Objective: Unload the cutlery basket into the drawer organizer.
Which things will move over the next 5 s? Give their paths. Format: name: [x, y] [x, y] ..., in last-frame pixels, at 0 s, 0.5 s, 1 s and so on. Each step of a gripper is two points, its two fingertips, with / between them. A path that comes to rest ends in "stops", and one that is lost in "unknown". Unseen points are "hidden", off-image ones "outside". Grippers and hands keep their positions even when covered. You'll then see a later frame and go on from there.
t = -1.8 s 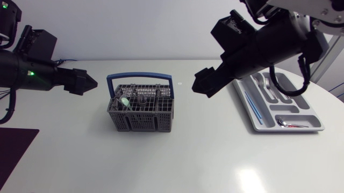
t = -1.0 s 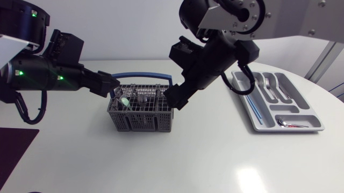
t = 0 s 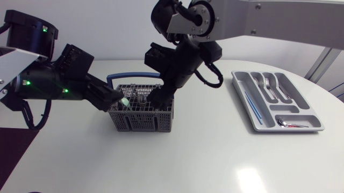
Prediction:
robot's left gripper: [108, 89]/[125, 101] [111, 103]/[124, 115] [112, 106]/[124, 119] [112, 111]/[123, 123] [113, 111]/[124, 124] [113, 110]/[125, 123] [113, 112]/[125, 125] stops
robot's right gripper: [154, 110]/[168, 91] [137, 105]/[153, 89] [135, 99]/[152, 87] [139, 107]/[157, 95] [140, 106]/[159, 93] [136, 106]/[154, 93] [136, 110]/[153, 99] [137, 106]/[149, 99] [138, 105]/[146, 100] [139, 101]/[144, 98] [139, 100]/[141, 99]

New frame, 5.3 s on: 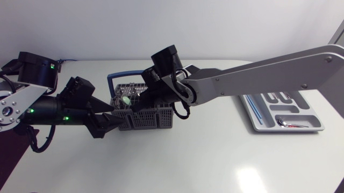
metal spoon: hidden hidden [142, 99] [145, 85] [160, 71] [198, 68] [239, 77] [271, 92] [291, 103] [301, 110] [301, 118]
robot's left gripper: [115, 113]/[126, 126] [115, 113]/[126, 127] [115, 113]/[126, 127] [114, 113]/[127, 125] [114, 101]/[130, 110] [114, 104]/[131, 113] [116, 106]/[136, 114] [114, 99]/[137, 104] [119, 98]/[143, 98] [121, 101]/[146, 95] [128, 108]/[153, 99]
robot's right gripper: [140, 100]/[140, 99] [138, 100]/[138, 99] [136, 90]/[137, 90] [134, 73]/[134, 73] [154, 58]/[155, 57] [191, 60]/[191, 60] [241, 68]/[241, 68] [270, 81]/[270, 81] [288, 96]/[288, 96] [294, 104]/[294, 104] [294, 112]/[297, 111]

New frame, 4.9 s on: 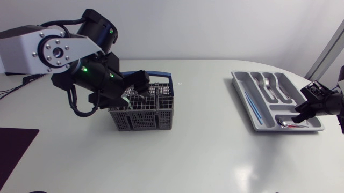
metal spoon: [302, 117] [295, 122] [292, 124] [292, 124] [292, 124] hidden hidden hidden hidden hidden hidden
robot's left gripper: [127, 108]/[151, 99] [127, 106]/[151, 94] [123, 108]/[145, 93] [129, 107]/[145, 95] [135, 104]/[146, 95] [137, 100]/[146, 93] [139, 100]/[145, 93] [141, 99]/[146, 94] [142, 100]/[144, 98] [143, 99]/[144, 98] [141, 93]/[142, 92]
robot's right gripper: [295, 111]/[295, 110] [290, 119]/[305, 111] [290, 111]/[311, 98] [266, 111]/[289, 95] [244, 115]/[267, 98] [215, 122]/[236, 103] [193, 127]/[212, 107] [188, 127]/[206, 107] stops

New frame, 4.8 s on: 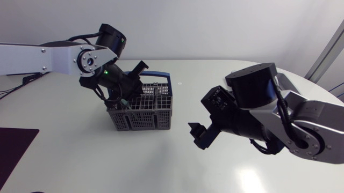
small metal spoon: [139, 96] [137, 93] [139, 91] [141, 89] [156, 114] [166, 143] [170, 156] [170, 157] [171, 153] [189, 140] [237, 115]
robot's left gripper: [142, 97]/[143, 96] [141, 90]/[142, 89] [136, 83]/[137, 82] [136, 81]/[137, 80] [157, 112]/[158, 111] [167, 146]/[168, 146] [171, 157]/[172, 156] [171, 157]/[172, 157] [168, 156]/[175, 154] [142, 117]/[166, 93] [112, 104]/[136, 83]
robot's right gripper: [188, 126]/[206, 106] [188, 127]/[206, 107] [189, 126]/[208, 106] [189, 129]/[207, 107] [187, 147]/[200, 120] [178, 163]/[187, 129] [168, 170]/[174, 141] [166, 160]/[168, 153] [165, 159]/[165, 158] [178, 151]/[178, 151] [232, 120]/[232, 120]

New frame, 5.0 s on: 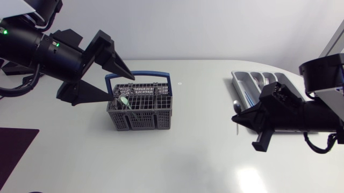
small metal spoon: [237, 115] [277, 114] [291, 111] [295, 116] [294, 124] [294, 124] [294, 124] hidden hidden hidden [294, 124]
robot's left gripper: [112, 104]/[136, 83] [96, 106]/[121, 91] [90, 108]/[116, 95] [85, 111]/[112, 99] [82, 113]/[111, 102] [82, 112]/[112, 104] [86, 112]/[114, 106] [91, 111]/[115, 107] [94, 111]/[114, 107] [91, 110]/[110, 105] [90, 110]/[108, 105]
robot's right gripper: [232, 120]/[232, 120] [271, 118]/[271, 118] [288, 112]/[288, 112] [297, 117]/[297, 117] [297, 124]/[304, 111] [288, 119]/[299, 102] [262, 111]/[276, 91] [237, 117]/[250, 97] [208, 126]/[221, 106] [173, 126]/[188, 109] [152, 116]/[169, 102]

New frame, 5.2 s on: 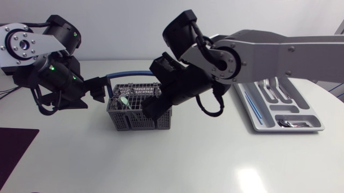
robot's left gripper: [87, 110]/[105, 105] [84, 112]/[101, 107] [87, 115]/[103, 111] [81, 118]/[95, 115] [74, 119]/[89, 117] [74, 120]/[88, 117] [73, 121]/[87, 118] [72, 123]/[86, 120] stops
robot's right gripper: [143, 114]/[160, 101] [121, 112]/[141, 101] [110, 109]/[130, 100] [105, 111]/[124, 103] [105, 111]/[121, 104] [104, 112]/[120, 105] [103, 108]/[118, 103] [105, 107]/[114, 103] [109, 109]/[115, 107] [110, 108]/[115, 106] [111, 105]/[116, 103]

